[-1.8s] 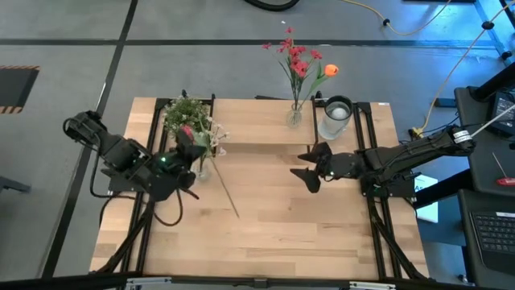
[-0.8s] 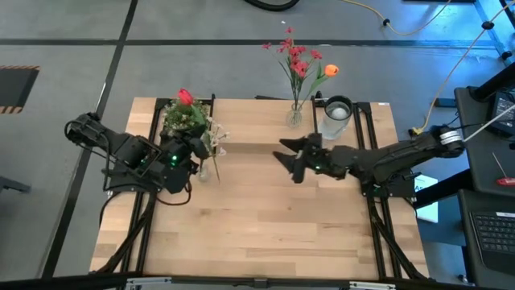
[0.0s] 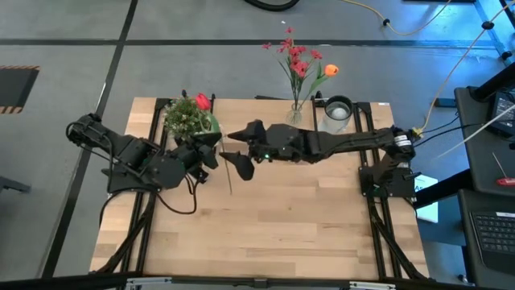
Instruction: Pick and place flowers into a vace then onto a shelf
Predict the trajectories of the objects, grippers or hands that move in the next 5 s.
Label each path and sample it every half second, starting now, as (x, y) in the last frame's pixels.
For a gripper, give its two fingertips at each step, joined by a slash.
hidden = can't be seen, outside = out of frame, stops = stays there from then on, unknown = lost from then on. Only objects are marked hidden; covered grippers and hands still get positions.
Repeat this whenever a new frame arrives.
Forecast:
red tulip: (216, 137) (217, 136) (217, 136) (218, 133) (222, 125) (222, 124) (220, 127) (220, 131) (216, 135) (188, 138) (179, 140)
robot's left gripper: (221, 134)/(221, 134) (222, 136)/(222, 136) (223, 136)/(222, 135) (224, 135)/(221, 136) (224, 138)/(225, 145) (223, 132)/(226, 141) (229, 123)/(233, 132) (230, 124)/(232, 129) (230, 128)/(231, 128) (206, 138)/(206, 138) (192, 136)/(192, 137)
robot's right gripper: (219, 155)/(228, 137) (220, 153)/(224, 143) (221, 149)/(221, 148) (223, 147)/(223, 147) (230, 136)/(230, 136) (229, 138)/(229, 138) (228, 140)/(228, 140) (229, 143)/(229, 143) (230, 148)/(232, 143) (256, 154)/(264, 143) (277, 154)/(285, 143)

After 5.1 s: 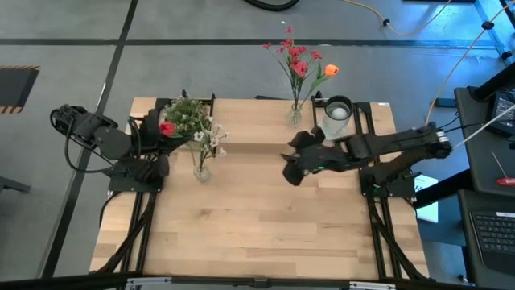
red tulip: (179, 141) (181, 144) (184, 147) (188, 153) (189, 154) (196, 148) (205, 145) (209, 145) stops
robot's left gripper: (192, 137)/(192, 137) (192, 139)/(192, 140) (194, 141)/(194, 141) (197, 145)/(197, 146) (197, 146)/(198, 148) (196, 147)/(199, 151) (196, 158)/(199, 165) (193, 163)/(195, 173) (193, 165)/(198, 176) (195, 164)/(201, 174) (198, 161)/(205, 171)

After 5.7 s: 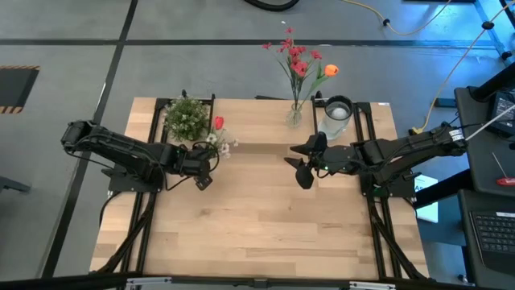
red tulip: (212, 143) (215, 142) (218, 136) (229, 112) (239, 89) (244, 83) (249, 86) (247, 84) (244, 81) stops
small clear glass vase: (204, 172) (204, 170) (207, 165) (218, 145) (229, 125) (232, 117) stops
white flower sprig: (216, 151) (217, 148) (220, 142) (233, 118) (245, 94) (247, 86) (250, 87) (248, 86) stops
robot's left gripper: (200, 164)/(206, 172) (200, 165)/(205, 171) (209, 166)/(213, 173) (224, 137)/(227, 145) (234, 116)/(237, 124) (230, 106)/(233, 114) (232, 107)/(236, 114) (231, 106)/(235, 115) (228, 104)/(232, 114) (225, 103)/(230, 113) (218, 104)/(223, 114)

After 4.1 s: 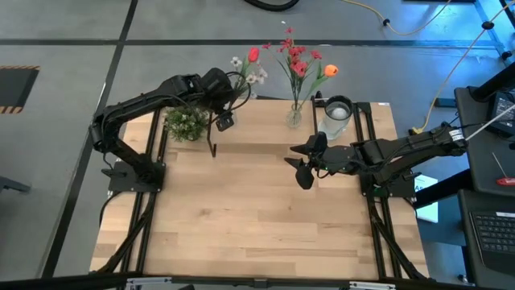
robot's left gripper: (228, 103)/(232, 113) (223, 104)/(227, 114) (217, 104)/(221, 114) (217, 108)/(220, 114) (218, 109)/(219, 113) (220, 112)/(221, 114) (211, 131)/(211, 133) (197, 136)/(197, 138) (188, 136)/(188, 139) (194, 138)/(194, 140) (201, 143)/(201, 145)
robot's right gripper: (285, 159)/(290, 150) (285, 161)/(290, 151) (286, 161)/(291, 151) (286, 161)/(291, 151) (286, 161)/(291, 151) (285, 172)/(287, 161) (305, 171)/(303, 161) (312, 172)/(310, 162) (323, 175)/(319, 164) (328, 177)/(323, 167) (330, 177)/(324, 166)

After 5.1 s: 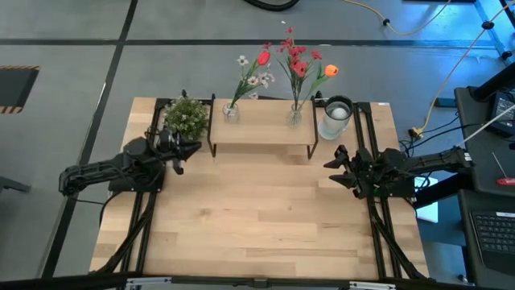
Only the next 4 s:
robot's right gripper: (330, 177)/(324, 166) (325, 178)/(321, 168) (318, 168)/(318, 159) (324, 166)/(324, 156) stops

